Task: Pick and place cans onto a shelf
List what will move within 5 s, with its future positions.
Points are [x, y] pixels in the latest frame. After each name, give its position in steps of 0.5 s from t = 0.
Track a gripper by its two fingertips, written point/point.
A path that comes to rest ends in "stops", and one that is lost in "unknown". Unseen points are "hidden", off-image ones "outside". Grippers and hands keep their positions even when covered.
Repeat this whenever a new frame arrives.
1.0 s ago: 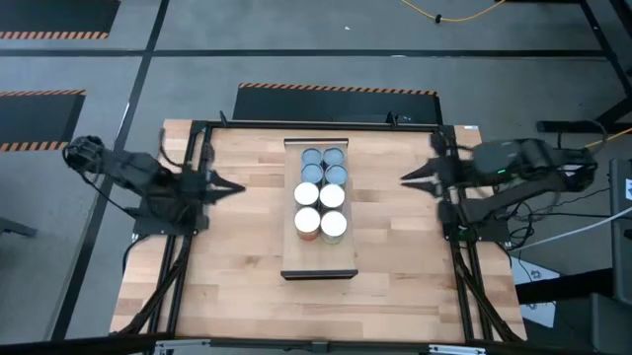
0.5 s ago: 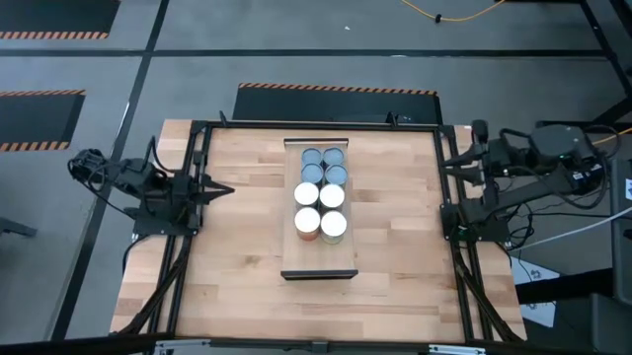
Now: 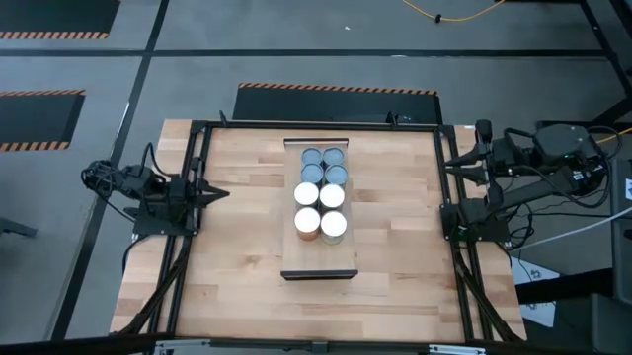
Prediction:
robot's left gripper: [230, 194]/[230, 194] [238, 202]/[237, 203] [246, 208]/[246, 208] [250, 197]/[250, 197] stops
robot's right gripper: [443, 172]/[442, 166] [443, 172]/[443, 166] [443, 171]/[443, 166] [443, 171]/[443, 166] [444, 174]/[443, 169] [426, 188]/[425, 183] [432, 192]/[432, 188] [425, 194]/[424, 190] [411, 201]/[410, 196] [402, 206]/[402, 202] [399, 205]/[399, 201]

